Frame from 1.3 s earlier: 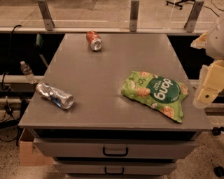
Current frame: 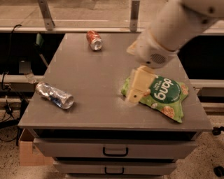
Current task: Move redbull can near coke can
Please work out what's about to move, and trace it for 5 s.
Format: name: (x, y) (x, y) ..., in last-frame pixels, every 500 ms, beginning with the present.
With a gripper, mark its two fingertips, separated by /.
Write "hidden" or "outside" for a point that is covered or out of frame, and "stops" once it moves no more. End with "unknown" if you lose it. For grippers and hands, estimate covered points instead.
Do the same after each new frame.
silver and blue Red Bull can: (55, 95) (55, 95) (55, 95) (55, 96) (54, 96) (56, 86) (65, 71) (78, 57) (95, 46) (110, 38) (117, 36)
robot gripper: (130, 104)/(128, 51) (97, 104)/(99, 57) (74, 110)/(82, 66) (61, 115)/(70, 77) (53, 112)/(60, 89) (60, 97)/(66, 80) (70, 81)/(77, 67) (83, 67)/(90, 52) (99, 57)/(106, 43) (113, 48)/(120, 35) (120, 46)/(126, 34)

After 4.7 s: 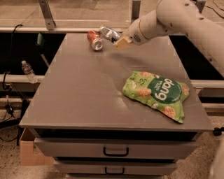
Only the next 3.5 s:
silver and blue Red Bull can: (113, 36) (119, 36) (121, 40) (120, 45) stops
robot gripper: (115, 46)/(123, 34) (122, 46)/(128, 34) (122, 49)/(129, 37) (120, 53)/(128, 42) (117, 57)/(127, 39) (116, 59)/(131, 32) (124, 56)/(141, 22) (132, 53)/(152, 12)

